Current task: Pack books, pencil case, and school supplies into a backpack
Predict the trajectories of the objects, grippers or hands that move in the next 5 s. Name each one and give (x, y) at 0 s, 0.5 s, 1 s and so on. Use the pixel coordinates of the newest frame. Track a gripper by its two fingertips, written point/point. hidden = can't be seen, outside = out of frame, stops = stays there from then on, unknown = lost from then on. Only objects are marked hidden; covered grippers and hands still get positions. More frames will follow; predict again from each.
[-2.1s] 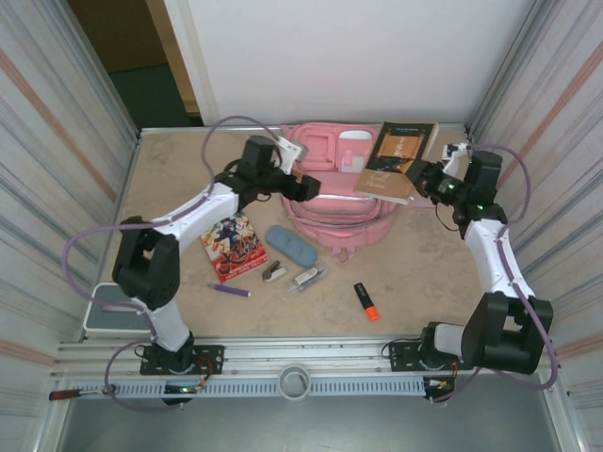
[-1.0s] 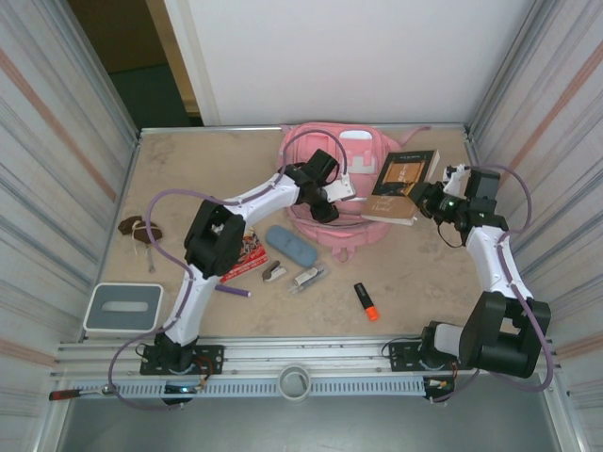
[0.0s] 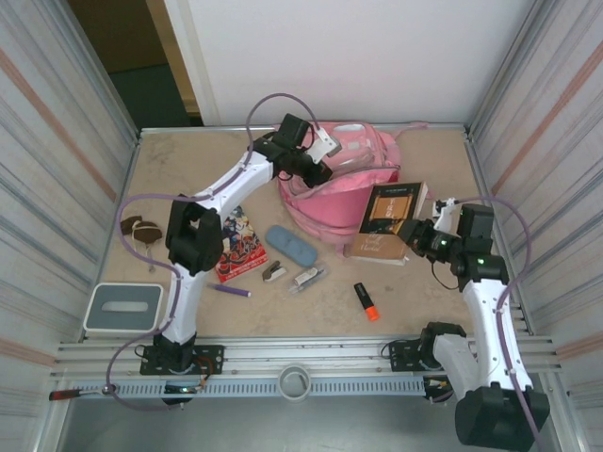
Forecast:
brown and black book: (387, 222) (360, 206) (354, 181) (350, 168) (350, 169) hidden hidden hidden hidden hidden hidden
red illustrated comic book: (232, 244) (232, 244) (232, 244) (232, 244) (232, 244) (232, 244) (232, 244) (232, 244) (232, 244) (232, 240) (226, 200)
robot's left gripper: (330, 175)/(331, 176) (331, 166)/(332, 167) (334, 165)/(334, 165) (336, 161)/(337, 162) (336, 162)/(337, 163) (295, 178)/(310, 184) (200, 232)/(223, 221) (202, 251)/(219, 240) (206, 249)/(216, 242) (205, 248)/(218, 237) (191, 222)/(209, 207)
robot's right gripper: (396, 225)/(398, 227) (365, 209)/(367, 211) (356, 183)/(358, 185) (341, 161)/(345, 170) (369, 174)/(379, 186) (357, 193)/(380, 197) (253, 212)/(276, 205) (231, 225)/(249, 219) (235, 222)/(243, 220) (235, 213)/(237, 212) (234, 171)/(236, 172)

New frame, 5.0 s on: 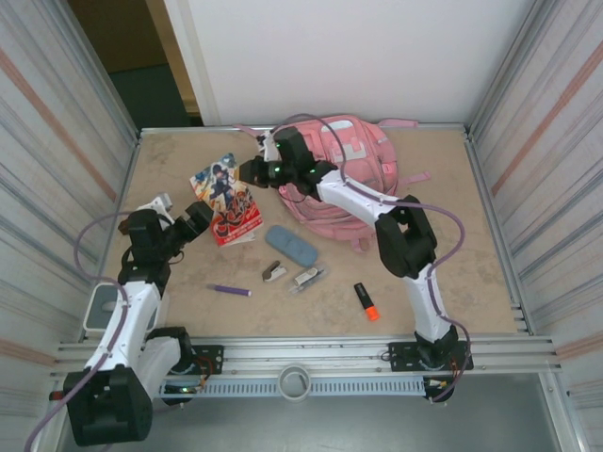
red illustrated comic book: (226, 200) (252, 176) (275, 176) (297, 176) (316, 175) (324, 170) (326, 166) (330, 165) (336, 165) (338, 162) (368, 172)
robot's left gripper: (191, 222)/(209, 207) (224, 200)/(238, 189) (263, 189)/(273, 184) (286, 188)/(288, 188) (304, 181)/(305, 182) (309, 175)/(309, 175) (312, 173)/(313, 173) (316, 171)/(316, 171) (321, 169)/(320, 169) (317, 166)/(317, 166) (316, 173)/(329, 176)
robot's right gripper: (235, 170)/(236, 171) (266, 147)/(267, 148) (291, 148)/(291, 149) (322, 157)/(325, 159) (331, 184)/(341, 186) (331, 178)/(335, 176) (345, 172)/(349, 173) (352, 164)/(357, 168) (339, 172)/(340, 168) (350, 161)/(351, 162) (402, 172)/(402, 174)

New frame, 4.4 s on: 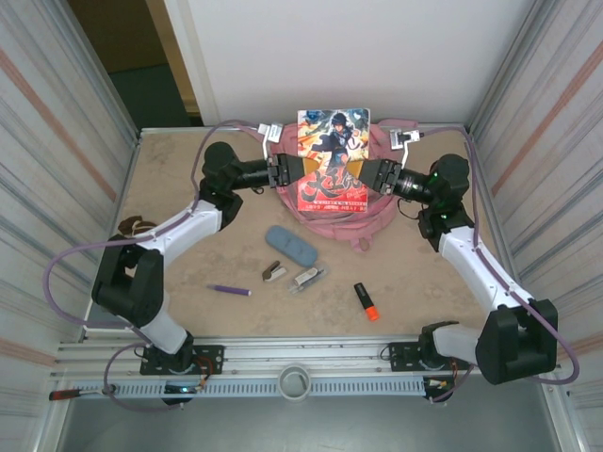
red illustrated comic book: (333, 160) (362, 170) (391, 180) (408, 192) (390, 204) (362, 198) (350, 169) (343, 165) (345, 167) hidden hidden
robot's left gripper: (317, 165)/(317, 165) (315, 172)/(323, 173) (332, 185)/(348, 206) (339, 197)/(343, 204) (335, 174)/(336, 175) (330, 149)/(330, 149) (332, 151)/(332, 151) (334, 150)/(334, 150) (339, 157)/(339, 157) (306, 178)/(321, 182) (259, 182)/(275, 174)
robot's right gripper: (348, 162)/(349, 162) (384, 167)/(385, 169) (421, 182)/(422, 185) (419, 187)/(421, 190) (415, 201)/(417, 204) (367, 195)/(369, 197) (354, 165)/(355, 167) (357, 157)/(365, 168) (399, 169)/(414, 180) (389, 194)/(407, 202) (358, 206)/(372, 211)

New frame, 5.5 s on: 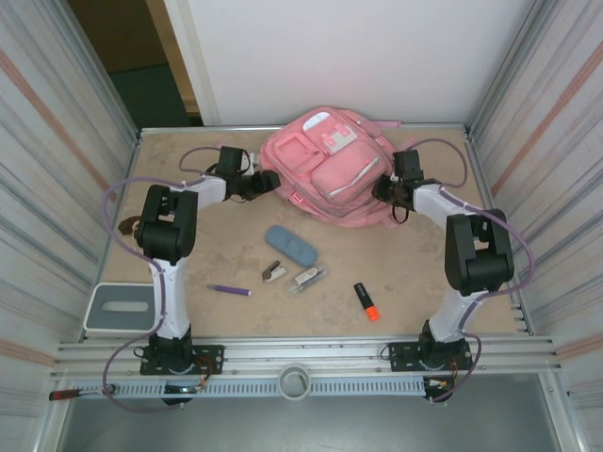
pink backpack: (331, 167) (331, 166) (334, 169) (337, 172) (338, 172) (339, 172) (340, 173) (341, 173) (342, 174) (339, 174) (332, 174)
robot's left gripper: (269, 190)/(282, 184) (285, 190)/(291, 187) (294, 198)/(294, 198) (297, 198)/(297, 198) (298, 196)/(298, 196) (299, 192)/(299, 192) (301, 193)/(301, 193) (303, 195)/(303, 195) (305, 197)/(305, 197) (298, 195)/(299, 194) (288, 191)/(288, 191)
robot's right gripper: (379, 186)/(386, 189) (378, 185)/(390, 188) (325, 227)/(337, 225) (308, 231)/(318, 227) (302, 222)/(312, 217) (304, 213)/(316, 208) (304, 210)/(313, 206) (311, 208)/(316, 206) (320, 211)/(320, 211) (332, 221)/(333, 221) (357, 226)/(357, 226)

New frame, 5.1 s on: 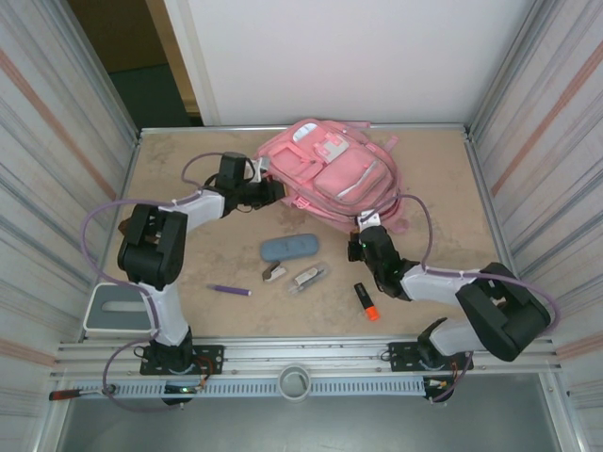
pink backpack: (331, 174) (331, 175) (331, 180) (333, 180) (333, 180) (334, 180) (328, 180) (322, 182) (320, 184) (316, 186) (313, 188)
robot's left gripper: (288, 193)/(288, 192) (270, 194)/(287, 192) (308, 200)/(323, 222) (326, 211)/(333, 229) (330, 214)/(331, 217) (329, 216)/(330, 218) (318, 211)/(321, 219) (330, 209)/(337, 232) (337, 220)/(337, 222) (320, 221)/(321, 222) (316, 211)/(324, 233)
robot's right gripper: (356, 228)/(357, 228) (352, 231)/(352, 231) (355, 230)/(355, 230) (357, 230)/(357, 230) (360, 231)/(360, 231) (374, 229)/(374, 229) (370, 226)/(370, 226) (352, 228)/(352, 228) (352, 228)/(352, 228) (378, 224)/(378, 224) (362, 226)/(362, 226)

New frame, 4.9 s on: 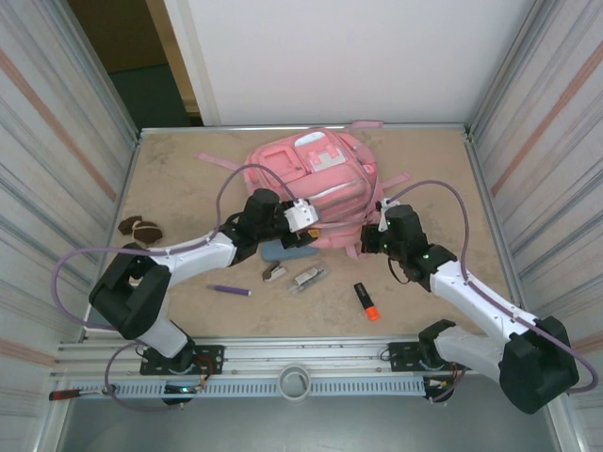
robot's left gripper: (312, 211)/(319, 232) (336, 213)/(341, 233) (337, 225)/(337, 227) (320, 223)/(320, 225) (318, 214)/(324, 231) (337, 216)/(341, 232) (329, 224)/(329, 225) (321, 219)/(322, 220) (319, 221)/(319, 222) (320, 217)/(322, 223) (319, 189)/(330, 209)
robot's right gripper: (364, 225)/(364, 225) (352, 227)/(352, 227) (355, 225)/(355, 225) (364, 217)/(364, 217) (354, 220)/(354, 220) (352, 220)/(352, 220) (357, 217)/(357, 217) (353, 207)/(353, 207) (332, 214)/(332, 214) (337, 212)/(337, 212) (342, 223)/(342, 223)

